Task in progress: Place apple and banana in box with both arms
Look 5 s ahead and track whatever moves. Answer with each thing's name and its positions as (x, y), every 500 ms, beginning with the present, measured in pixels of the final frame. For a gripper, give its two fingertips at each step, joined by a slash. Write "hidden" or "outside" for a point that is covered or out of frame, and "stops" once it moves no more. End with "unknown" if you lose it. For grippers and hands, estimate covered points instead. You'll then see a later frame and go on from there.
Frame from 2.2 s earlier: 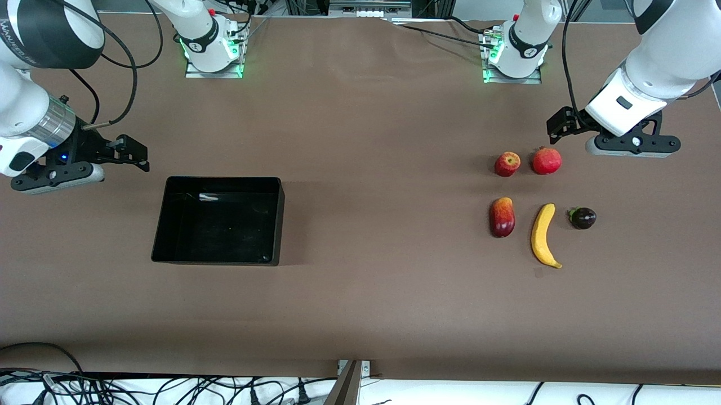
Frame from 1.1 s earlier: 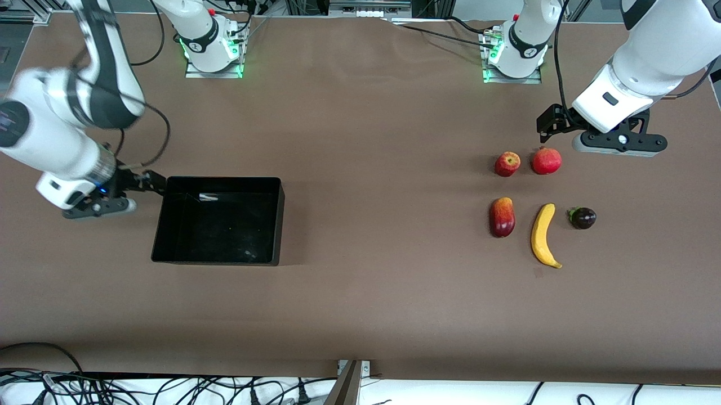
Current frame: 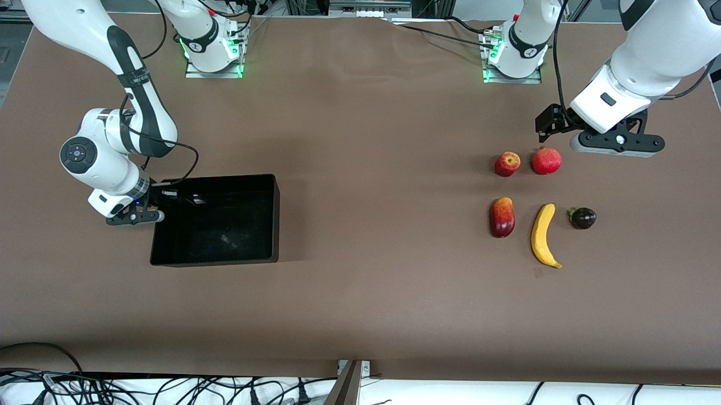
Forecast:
black box: (215, 220) (261, 214) (367, 206) (427, 203) stops
robot's left gripper: (542, 139)/(586, 142) (543, 139)/(587, 142) (543, 140)/(587, 143) (543, 140)/(587, 143) (542, 140)/(586, 143) (541, 140)/(585, 143) (541, 140)/(585, 143) (517, 141)/(558, 146) (509, 163)/(543, 173) (502, 162)/(531, 174) (494, 157)/(520, 168)
robot's right gripper: (166, 206)/(170, 206) (201, 209)/(202, 209) (306, 193)/(307, 193) (370, 188)/(371, 187) (374, 187)/(377, 186) (343, 201)/(369, 200) (237, 198)/(276, 196) (163, 167)/(204, 163) (108, 163)/(148, 158) (111, 162)/(152, 157) (96, 162)/(140, 158)

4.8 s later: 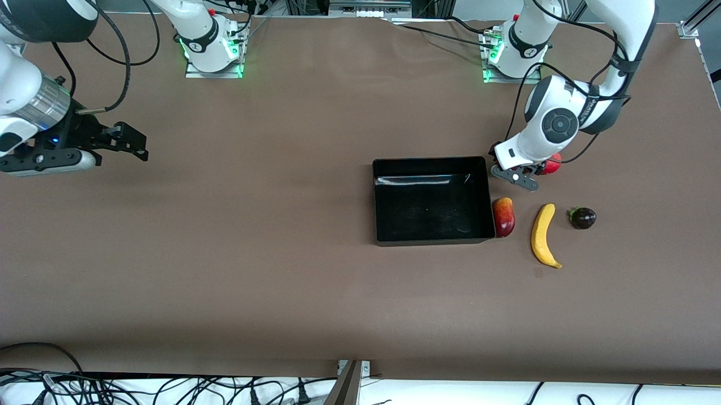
yellow banana: (543, 236) (543, 236) (543, 236) (543, 236) (543, 236) (543, 236) (543, 236) (543, 236) (537, 231) (527, 226) (482, 218)
robot's left gripper: (496, 158)/(522, 170) (494, 158)/(516, 168) (511, 154)/(532, 163) (468, 167)/(490, 173) (444, 182)/(463, 188) (457, 179)/(488, 185) (528, 209)/(562, 216) (535, 229)/(564, 241) (536, 233)/(546, 237) (508, 214)/(520, 218) (413, 192)/(425, 194)

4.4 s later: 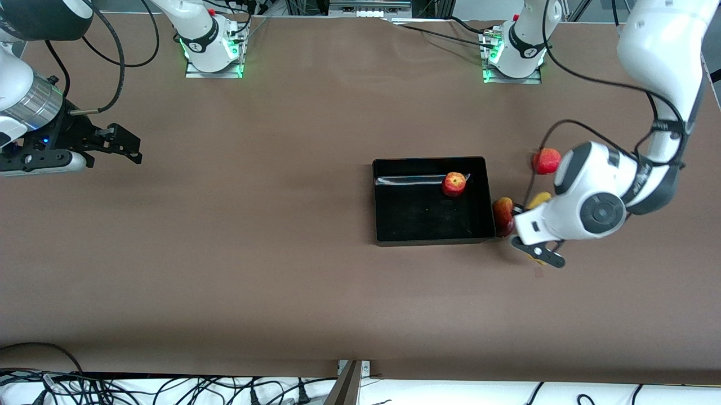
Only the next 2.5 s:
yellow banana: (533, 227) (488, 219) (444, 212) (406, 205) stops
robot's left gripper: (518, 218)/(529, 223) (423, 192)/(434, 194) (398, 199)/(410, 201) (425, 205)/(459, 205) (494, 181)/(535, 183) (569, 163)/(613, 164)

